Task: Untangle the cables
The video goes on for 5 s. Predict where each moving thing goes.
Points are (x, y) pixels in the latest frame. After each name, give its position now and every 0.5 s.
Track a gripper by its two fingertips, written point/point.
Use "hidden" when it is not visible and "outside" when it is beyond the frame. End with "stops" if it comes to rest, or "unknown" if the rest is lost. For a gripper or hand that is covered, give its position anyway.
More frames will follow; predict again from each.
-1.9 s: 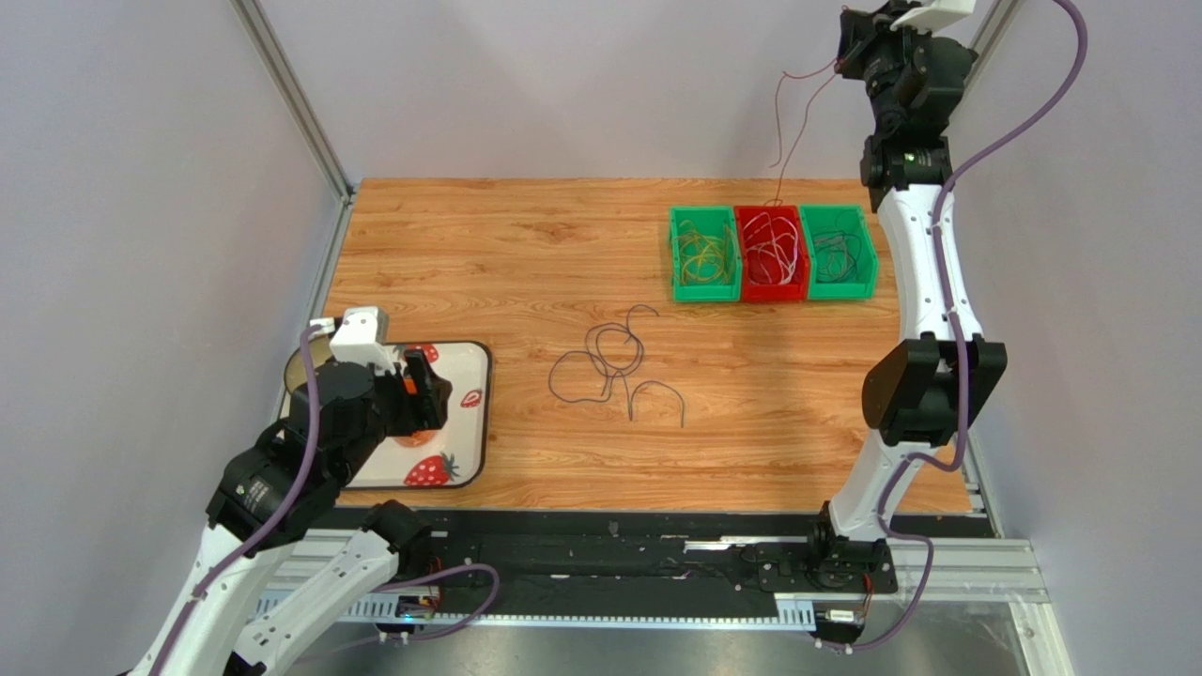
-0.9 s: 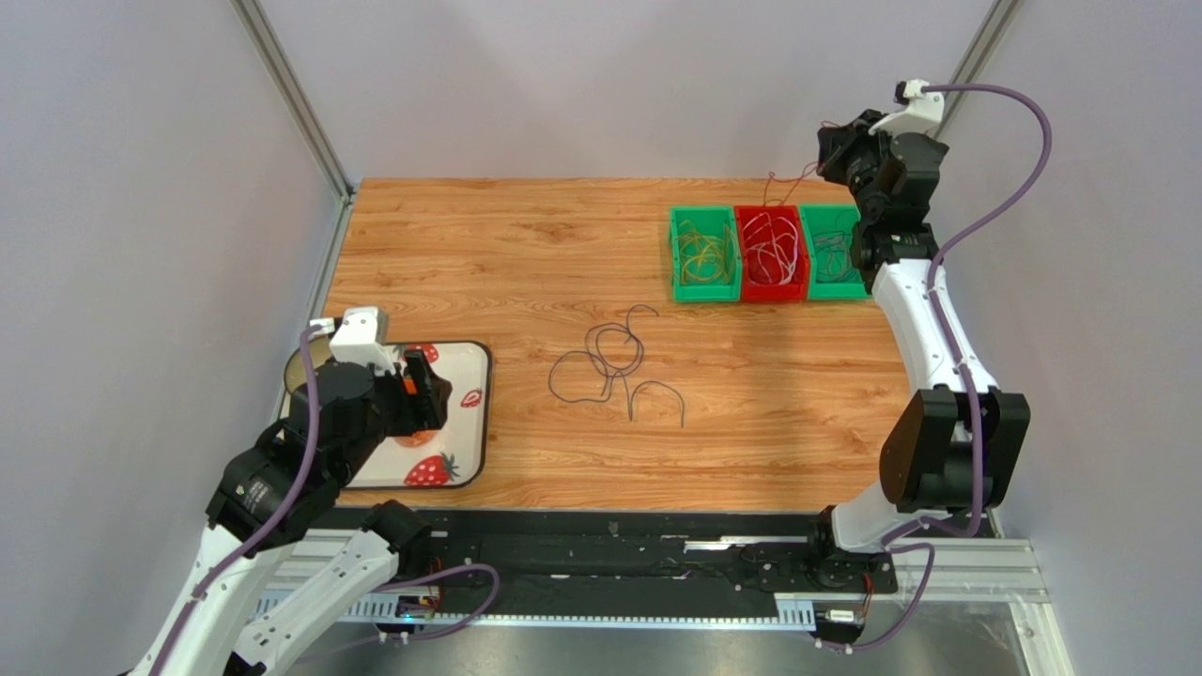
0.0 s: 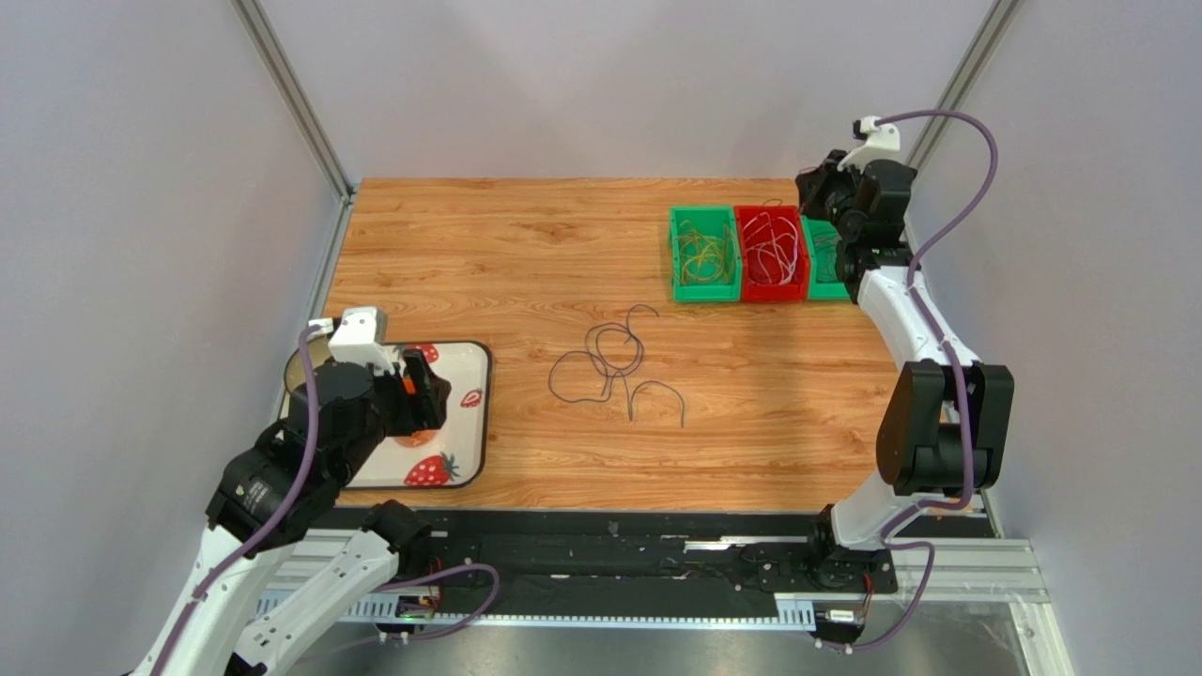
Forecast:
robot's right gripper: (801, 178)/(801, 178) (796, 185)/(796, 185) (764, 222)/(764, 222) (782, 234)/(782, 234) (799, 232)/(799, 232) (754, 241)/(754, 241) (757, 252)/(764, 253) (769, 216)/(789, 219) (798, 223)/(818, 226) (801, 249)/(818, 251) (812, 247)/(812, 247)

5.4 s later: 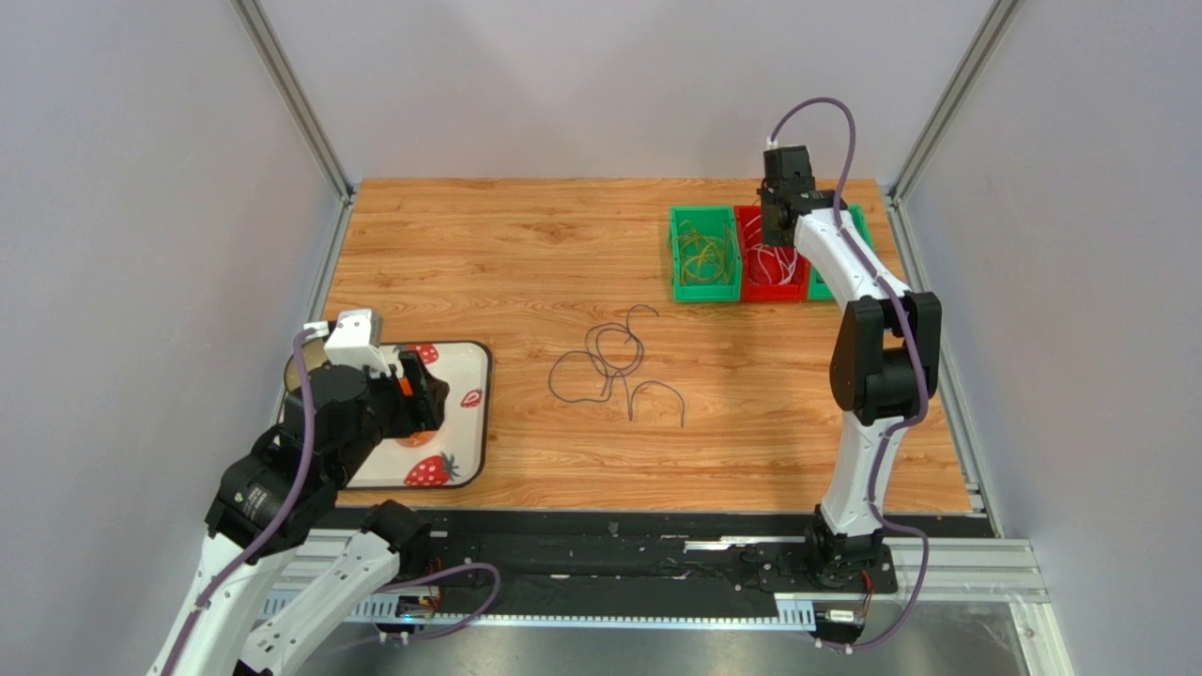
robot's right gripper: (786, 241)/(786, 241) (762, 237)/(762, 237) (781, 255)/(781, 255) (781, 267)/(781, 267) (774, 262)/(774, 262) (764, 252)/(777, 256) (777, 236)/(793, 240) (797, 232)/(797, 232) (808, 220)/(809, 220) (814, 213)/(821, 216) (803, 220)/(809, 222)

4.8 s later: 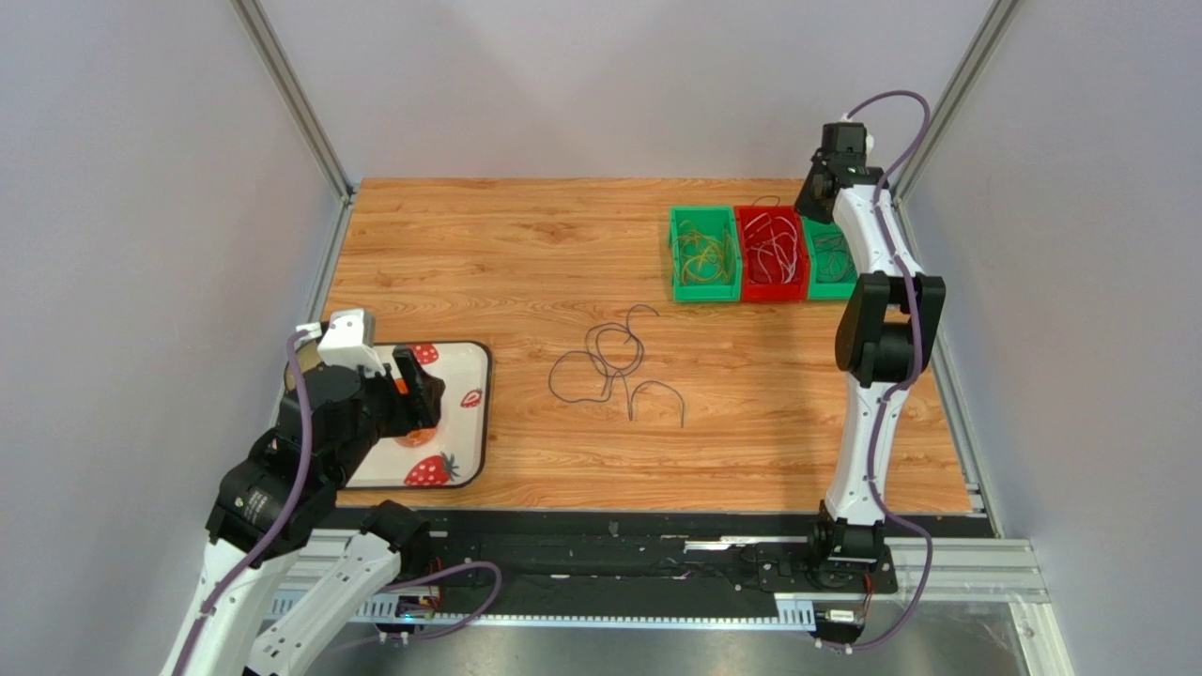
robot's right gripper: (806, 213)/(812, 216) (800, 220)/(803, 222) (788, 224)/(788, 224) (780, 239)/(780, 239) (777, 241)/(789, 245) (789, 204)/(799, 207) (732, 242)/(732, 242) (732, 245)/(732, 245) (740, 243)/(740, 243) (755, 245)/(755, 245) (762, 257)/(762, 257)

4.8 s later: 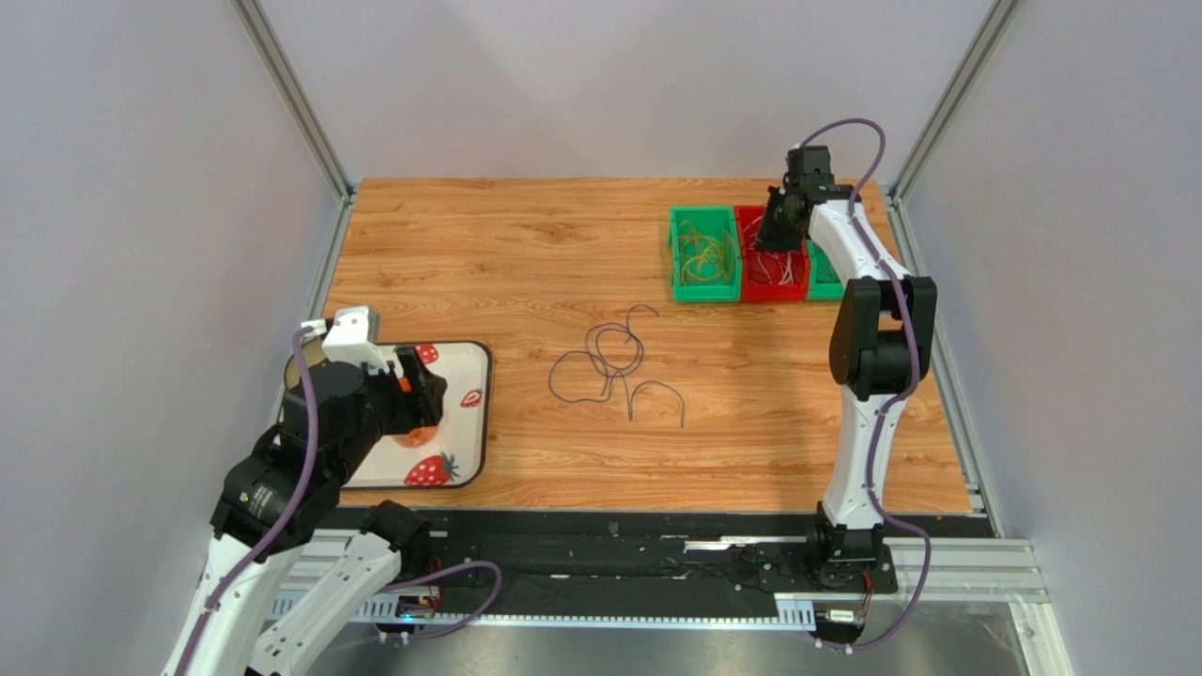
robot's left gripper: (398, 384)/(443, 380) (399, 384)/(444, 379) (399, 384)/(444, 379) (401, 384)/(445, 380) (446, 371)/(488, 368) (512, 328)/(550, 325) (561, 325)/(593, 322) (582, 343)/(597, 341) (597, 335)/(597, 335) (591, 354)/(591, 354) (588, 386)/(588, 386)
robot's right gripper: (761, 248)/(761, 248) (766, 262)/(766, 262) (773, 228)/(775, 229) (734, 228)/(747, 232) (702, 348)/(723, 352) (695, 385)/(714, 389) (692, 386)/(710, 391) (688, 389)/(706, 394) (682, 389)/(700, 392) (655, 383)/(677, 388) (620, 402)/(647, 406)

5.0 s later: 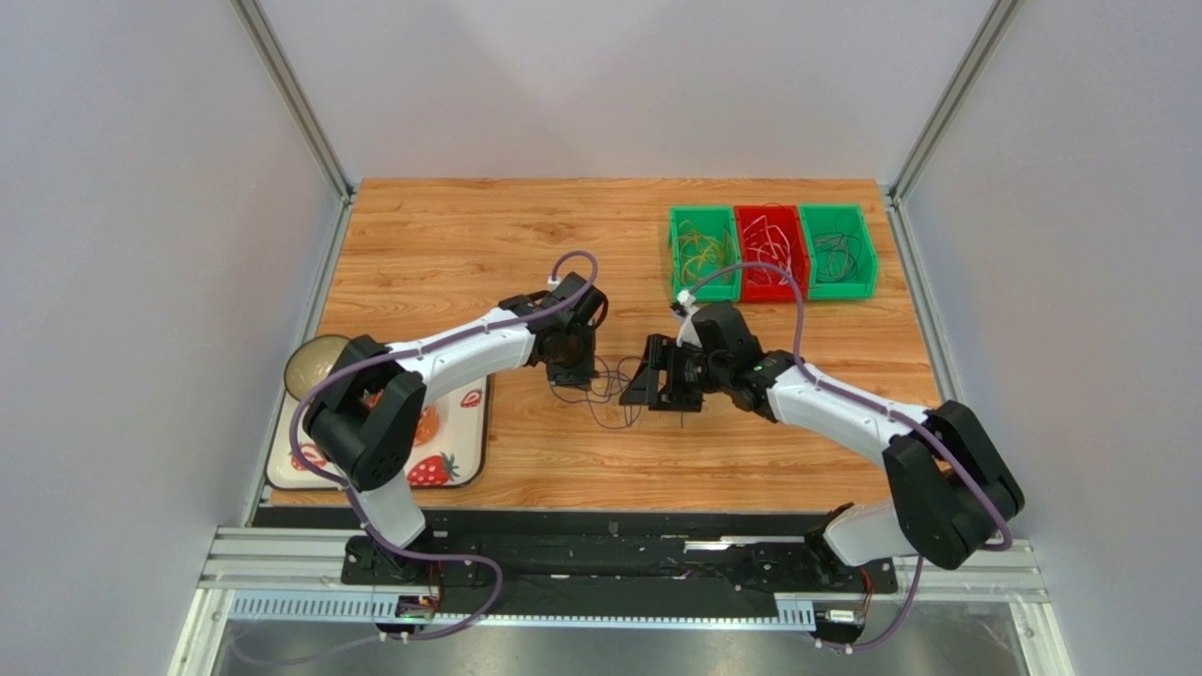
thin dark blue cable: (614, 389) (615, 389) (621, 381) (643, 332) (699, 252) (775, 215) (827, 217) (836, 227) (838, 237) (838, 231) (839, 241)
robot's left gripper: (588, 386)/(588, 386) (589, 388)/(589, 388) (584, 388)/(594, 388) (532, 360)/(570, 358) (422, 384)/(466, 385) (400, 398)/(443, 400) (390, 394)/(434, 394) stops
robot's right gripper: (620, 402)/(647, 406) (609, 387)/(640, 395) (621, 393)/(621, 393) (654, 307)/(654, 307) (726, 218)/(726, 218) (796, 181)/(796, 181) (846, 177)/(846, 177) (852, 188)/(852, 188) (848, 199)/(848, 199) (853, 190)/(853, 190) (834, 226)/(834, 226)

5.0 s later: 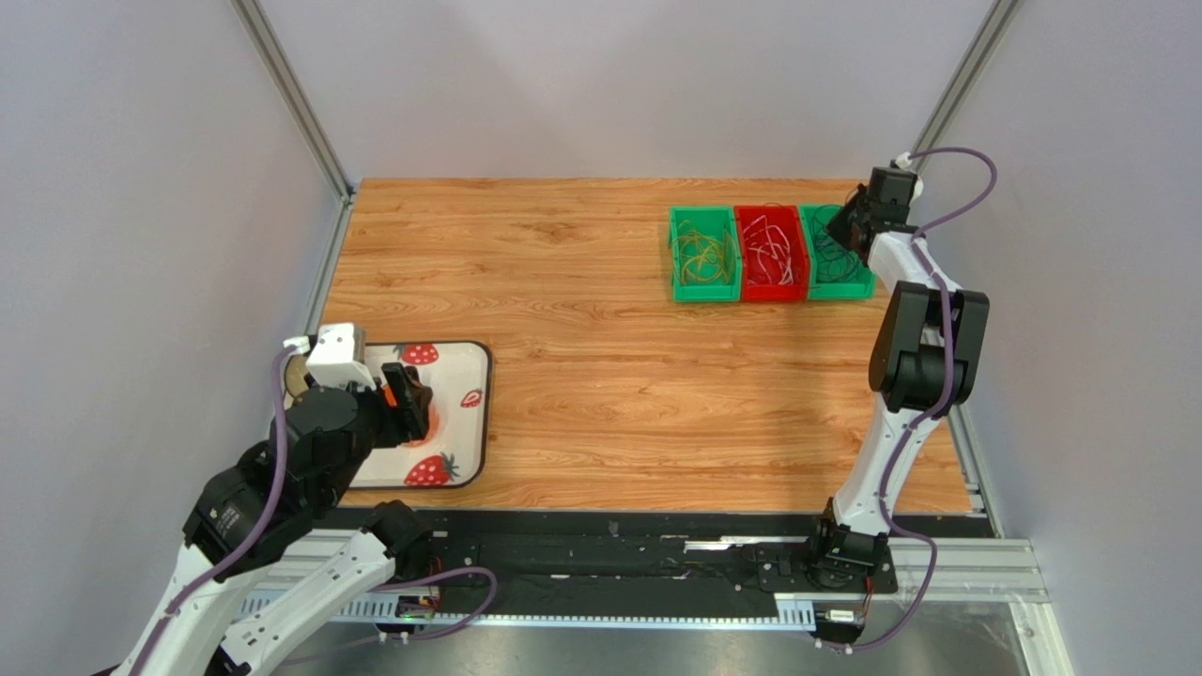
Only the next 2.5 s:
robot's right gripper: (833, 228)/(833, 228) (826, 241)/(827, 242) (829, 188)/(857, 208) (803, 191)/(835, 208) (777, 271)/(810, 284) (765, 322)/(796, 335)

